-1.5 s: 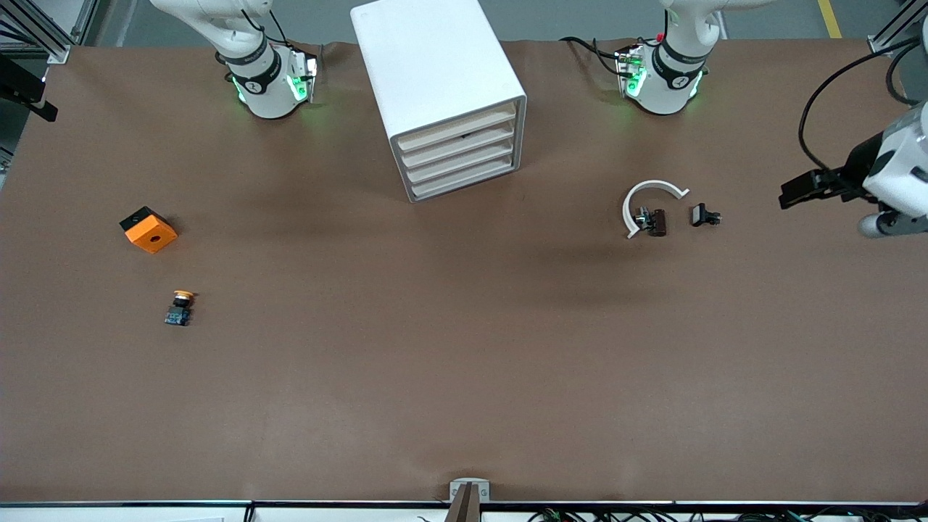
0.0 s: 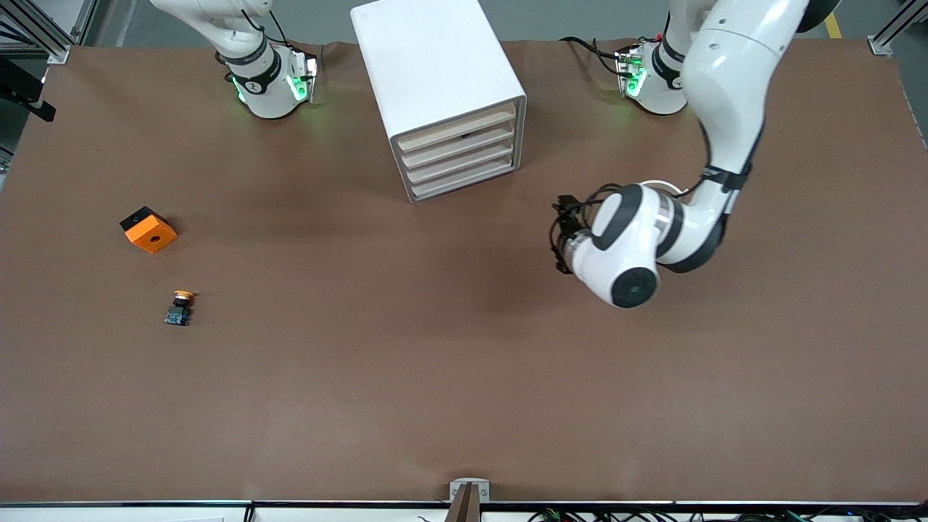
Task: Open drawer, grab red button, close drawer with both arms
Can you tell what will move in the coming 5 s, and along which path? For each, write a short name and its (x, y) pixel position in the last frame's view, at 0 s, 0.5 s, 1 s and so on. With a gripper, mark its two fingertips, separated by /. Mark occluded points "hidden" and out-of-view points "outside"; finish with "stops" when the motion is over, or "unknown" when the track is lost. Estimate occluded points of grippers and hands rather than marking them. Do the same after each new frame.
red push button: hidden hidden hidden hidden hidden (483, 144) (487, 156) (493, 170) (497, 181) stops
white drawer: (442, 88) (442, 88) (442, 88) (444, 93) (448, 108) (453, 124) (458, 139) (463, 154) (467, 165) stops
robot's left gripper: (556, 246)/(557, 206) (506, 218)/(506, 183) (491, 186)/(489, 152) (486, 163)/(482, 137) (481, 146)/(479, 135) (487, 160)/(486, 156) (505, 195)/(504, 190) (507, 219)/(502, 198) (531, 260)/(523, 221) (601, 300)/(596, 252) (620, 275)/(639, 229)
robot's right gripper: outside/(52, 116) (6, 139)/(67, 138) (50, 187)/(103, 186) (42, 196)/(94, 198) (69, 190)/(119, 201) (133, 185)/(182, 205) (236, 179)/(276, 210) (332, 187)/(363, 222) (407, 188)/(431, 224) (444, 182)/(471, 214) (467, 174)/(496, 202)

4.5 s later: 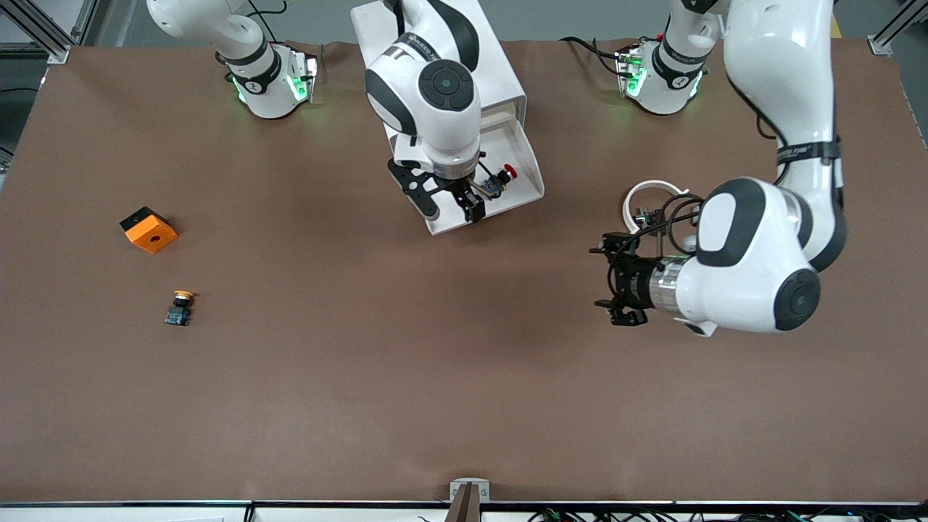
red push button: (497, 181) (497, 181) (497, 181) (497, 181) (497, 181) (497, 181) (483, 187) (461, 195) (402, 228) (320, 276) (272, 296)
white drawer: (467, 165) (467, 165) (467, 165) (467, 165) (467, 165) (467, 165) (467, 165) (467, 165) (465, 159) (458, 140) (443, 90)
robot's left gripper: (599, 300)/(594, 252) (619, 276)/(638, 230) (624, 251)/(656, 214) (602, 242)/(635, 212) (590, 236)/(623, 208) (587, 234)/(620, 206) (584, 235)/(617, 208) (553, 247)/(584, 221) (505, 239)/(538, 218) (481, 210)/(514, 191) (455, 174)/(487, 154)
robot's right gripper: (443, 182)/(470, 214) (466, 174)/(496, 202) (473, 176)/(504, 202) (478, 178)/(509, 203) (478, 178)/(509, 203) (486, 183)/(505, 196) (490, 184)/(504, 194) (464, 187)/(480, 197) (372, 231)/(392, 239) (308, 289)/(327, 294) (262, 307)/(280, 311)

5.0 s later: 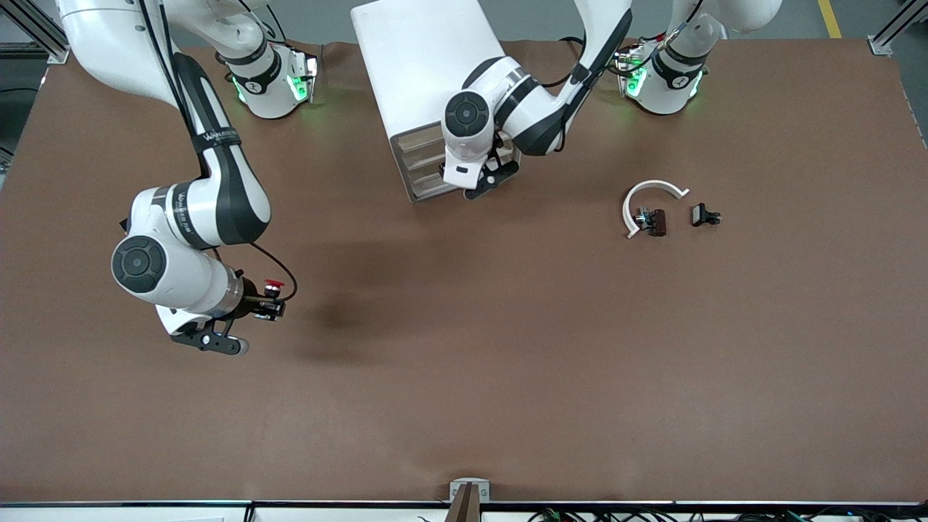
red push button: (270, 297) (246, 304) (223, 312) stops
robot's left gripper: (455, 173)/(486, 153) (454, 172)/(485, 151) (470, 202)/(499, 177) (550, 264)/(579, 231) (678, 262)/(704, 219) (758, 230)/(807, 202) (809, 189)/(873, 180) (794, 166)/(858, 160) (781, 153)/(845, 148) (781, 151)/(845, 148) (774, 145)/(837, 143)
robot's right gripper: (261, 308)/(279, 312) (224, 316)/(241, 319) (209, 323)/(225, 327) (207, 323)/(223, 326) (213, 318)/(229, 321) (204, 318)/(233, 322) (187, 315)/(224, 320) (134, 277)/(177, 280) (70, 216)/(119, 220) (42, 197)/(95, 201) outside/(53, 183)

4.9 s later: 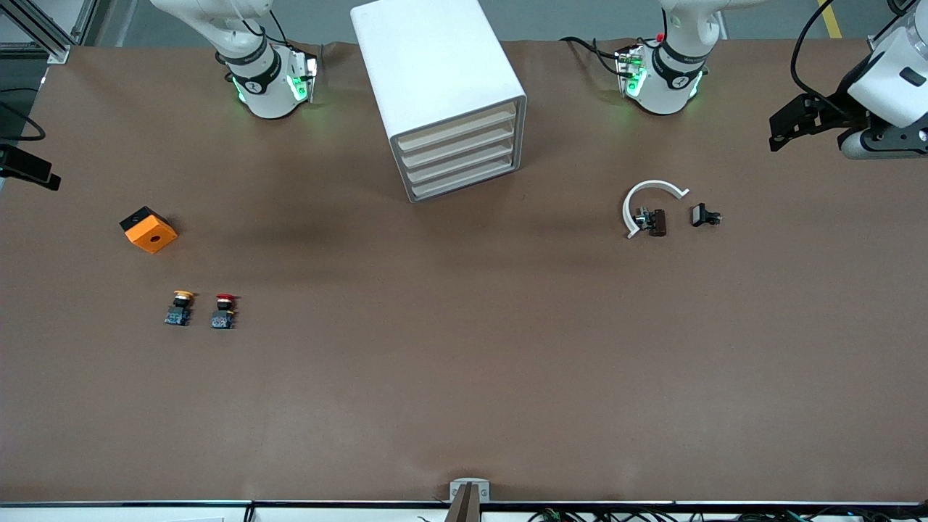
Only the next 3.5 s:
robot's left gripper: (774, 146)/(837, 145) (772, 140)/(834, 138) (781, 147)/(843, 143) (786, 154)/(847, 151) (790, 161)/(851, 157) stops
robot's right gripper: outside/(57, 185) outside/(48, 183) outside/(39, 173) outside/(33, 164) outside/(45, 148) (3, 133)/(61, 134) (7, 128)/(64, 129) (7, 128)/(68, 130)

